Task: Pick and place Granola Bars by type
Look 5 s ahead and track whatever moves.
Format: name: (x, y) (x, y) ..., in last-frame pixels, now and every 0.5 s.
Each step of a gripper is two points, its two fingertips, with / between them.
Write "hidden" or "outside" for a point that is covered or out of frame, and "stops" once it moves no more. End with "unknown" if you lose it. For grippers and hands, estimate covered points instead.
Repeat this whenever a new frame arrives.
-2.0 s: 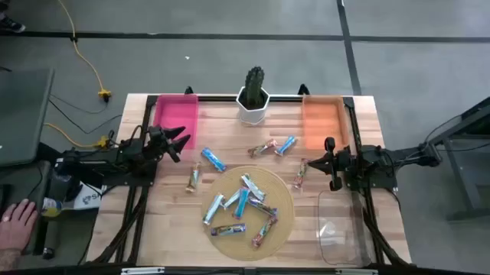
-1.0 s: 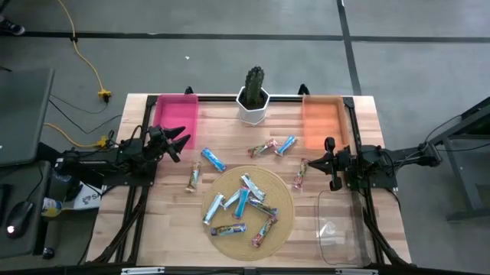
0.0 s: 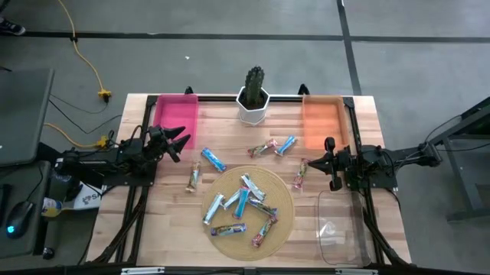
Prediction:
robot's right gripper: (308, 165)/(308, 165) (308, 160)/(308, 160) (308, 162)/(308, 162) (314, 151)/(314, 151) (329, 128)/(330, 126) (328, 123)/(330, 116) (302, 136)/(308, 130) (307, 158)/(316, 157) (296, 170)/(308, 170) (297, 171)/(308, 173) (301, 165)/(312, 168)

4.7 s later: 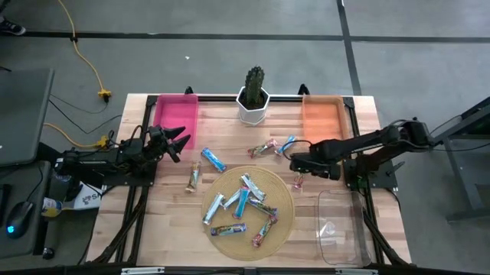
red granola bar: (302, 174) (302, 174) (302, 174) (301, 174) (301, 173) (296, 168) (293, 165) (310, 185) (338, 217) (351, 232) (340, 234)
robot's right gripper: (304, 171)/(316, 173) (301, 163)/(311, 166) (298, 166)/(308, 168) (299, 167)/(307, 169) (300, 167)/(305, 168) (294, 161)/(298, 162) (285, 154)/(288, 154) (305, 178)/(308, 178) (338, 213)/(342, 212) (346, 223)/(351, 222) (337, 223)/(341, 222)

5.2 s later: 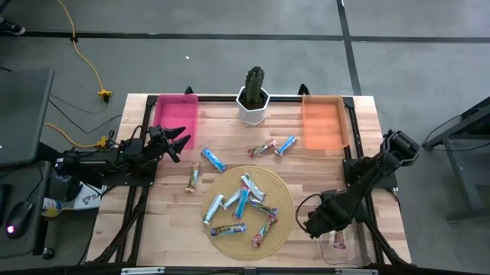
robot's right gripper: (338, 221)/(342, 220) (341, 221)/(349, 220) (332, 210)/(343, 208) (300, 165)/(310, 162) (281, 131)/(289, 126) (282, 118)/(285, 110) (272, 135)/(271, 126) (263, 151)/(260, 142) (259, 154)/(256, 146) stops

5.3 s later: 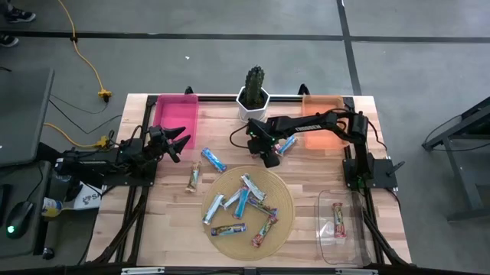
red granola bar: (266, 150) (263, 152) (261, 154) (256, 148) (270, 158) (301, 194) (339, 231) (356, 241) (346, 234) (333, 227) (329, 225)
robot's right gripper: (260, 157)/(258, 149) (260, 155)/(258, 151) (256, 160)/(255, 156) (243, 152)/(243, 149) (258, 150)/(258, 147) (289, 193)/(290, 191) (321, 225)/(325, 224) (348, 232)/(353, 231) (338, 222)/(342, 221) (333, 218)/(339, 217) (333, 211)/(343, 210)

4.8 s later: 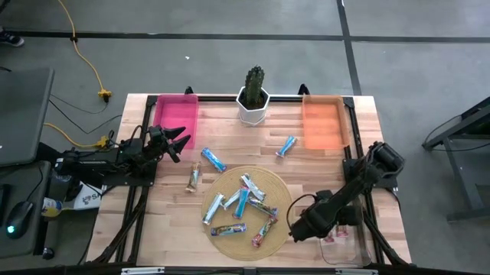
blue granola bar: (286, 146) (286, 146) (286, 146) (286, 146) (286, 146) (286, 146) (286, 146) hidden hidden hidden (250, 148)
robot's right gripper: (332, 217)/(342, 216) (323, 189)/(333, 187) (302, 130)/(311, 127) (300, 116)/(305, 109) (294, 133)/(293, 125) (288, 144)/(283, 137) (289, 150)/(284, 144) (293, 149)/(289, 142) (294, 150)/(290, 145) (289, 148)/(287, 146) (256, 155)/(255, 153)

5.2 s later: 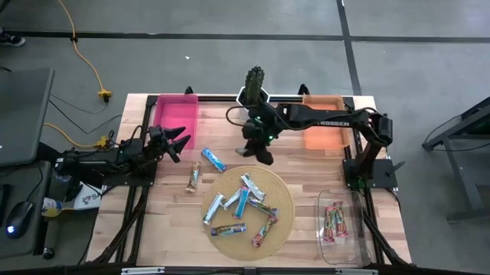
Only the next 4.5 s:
blue granola bar: (250, 148) (252, 147) (254, 145) (266, 141) (300, 128) (326, 99) (323, 90) (324, 102) (327, 121) (318, 121)
robot's right gripper: (244, 157)/(243, 155) (229, 158)/(228, 156) (227, 157)/(227, 154) (259, 148)/(260, 146) (297, 135)/(298, 133) (324, 95)/(327, 94) (321, 84)/(324, 84) (322, 103)/(325, 103) (326, 121)/(328, 121) (315, 122)/(317, 122)

